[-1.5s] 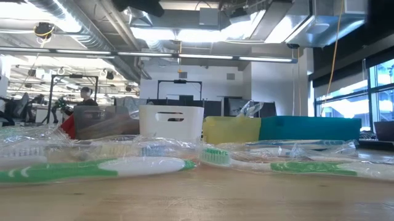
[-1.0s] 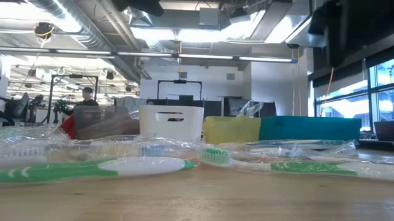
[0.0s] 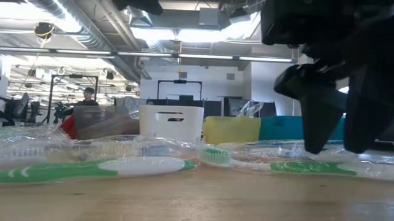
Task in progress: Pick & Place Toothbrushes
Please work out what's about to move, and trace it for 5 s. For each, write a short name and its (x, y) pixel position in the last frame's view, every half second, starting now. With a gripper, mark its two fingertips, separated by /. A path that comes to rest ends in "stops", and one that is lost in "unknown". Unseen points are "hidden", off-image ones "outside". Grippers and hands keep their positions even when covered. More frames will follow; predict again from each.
green and white wrapped toothbrush: (302, 166) (295, 166) (289, 166) (290, 165) (301, 103) (301, 31) (307, 26) (319, 54) (318, 84) (300, 111) hidden
green and white wrapped toothbrush: (95, 169) (98, 173) (101, 176) stops
robot's left gripper: (160, 12)/outside (160, 12)/outside (160, 12)/outside (160, 12)/outside (159, 11)/outside (154, 7)/outside stops
robot's right gripper: (349, 147)/(311, 149) (336, 153)/(304, 154) (325, 178)/(302, 173) (309, 174)/(306, 174) (300, 106)/(299, 106) (319, 27)/(318, 27) (298, 5)/(298, 6) (317, 44)/(318, 44) (303, 89)/(303, 89) (300, 117)/(300, 118) (294, 135)/(298, 135)

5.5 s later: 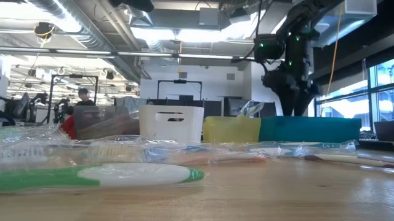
black and white wrapped toothbrush: hidden hidden hidden hidden hidden hidden hidden hidden (49, 56) (149, 47) (175, 78)
robot's left gripper: (150, 9)/outside (68, 38)/(56, 27) (26, 67)/(17, 66) (8, 104)/outside (14, 113)/(7, 114) (7, 132)/outside outside outside (79, 65)/(78, 64) (189, 29)/(189, 28) (194, 74)/(195, 74)
robot's right gripper: (286, 119)/(295, 120) (290, 103)/(297, 105) (297, 96)/(301, 101) (294, 83)/(295, 91) (297, 71)/(296, 83) (291, 61)/(289, 76) (285, 62)/(284, 74) (281, 63)/(279, 72) (295, 55)/(294, 64) (311, 29)/(310, 36) (308, 17)/(308, 21)

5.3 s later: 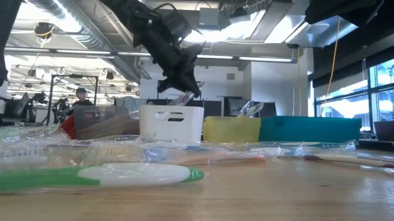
black and white wrapped toothbrush: (180, 101) (173, 108) (172, 109) (172, 109) (172, 120) stops
robot's left gripper: (198, 96)/(199, 95) (184, 107)/(187, 105) (184, 107)/(192, 103) (185, 106)/(193, 103) (181, 106)/(188, 105) (173, 86)/(179, 83) (153, 63)/(157, 56) (140, 42)/(143, 35) (125, 34)/(123, 18) (123, 34)/(120, 20) (121, 33)/(116, 18)
robot's right gripper: (309, 17)/(308, 22) (309, 15)/(308, 23) (309, 16)/(307, 23) (306, 16)/(304, 22) (306, 15)/(304, 22) (315, 16)/(312, 23) (384, 15)/(363, 34) outside outside outside outside

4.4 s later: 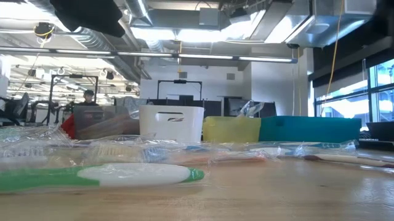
robot's left gripper: (122, 34)/(119, 19) (121, 33)/(116, 18) (121, 33)/(117, 18) (121, 33)/(117, 18) (121, 33)/(117, 18) (121, 33)/(117, 18) (122, 33)/(118, 18) (164, 23)/(166, 11) outside outside outside

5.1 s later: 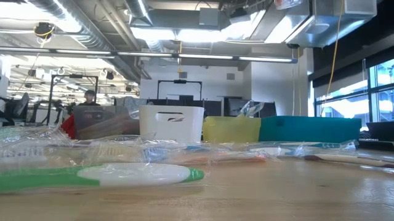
orange and white wrapped toothbrush: (288, 2) (297, 7) (214, 28) (136, 45) (116, 76) (116, 101) (111, 110) (106, 116) stops
robot's left gripper: outside outside outside (149, 24)/(150, 24) (126, 69)/(127, 69) (130, 95)/(131, 96) (130, 100)/(131, 100) (123, 111)/(124, 111) (126, 109)/(131, 109) (111, 82)/(116, 79) (49, 52)/(45, 46)

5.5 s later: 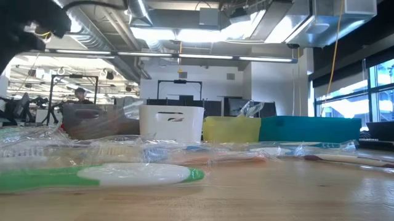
black and white wrapped toothbrush: hidden hidden hidden hidden hidden (26, 107) (97, 68) (179, 64) hidden hidden hidden
robot's left gripper: outside outside outside outside outside outside (95, 72)/(95, 72) (185, 61)/(185, 61) (192, 96)/(192, 96) (180, 113)/(181, 113) (176, 130)/(179, 130)

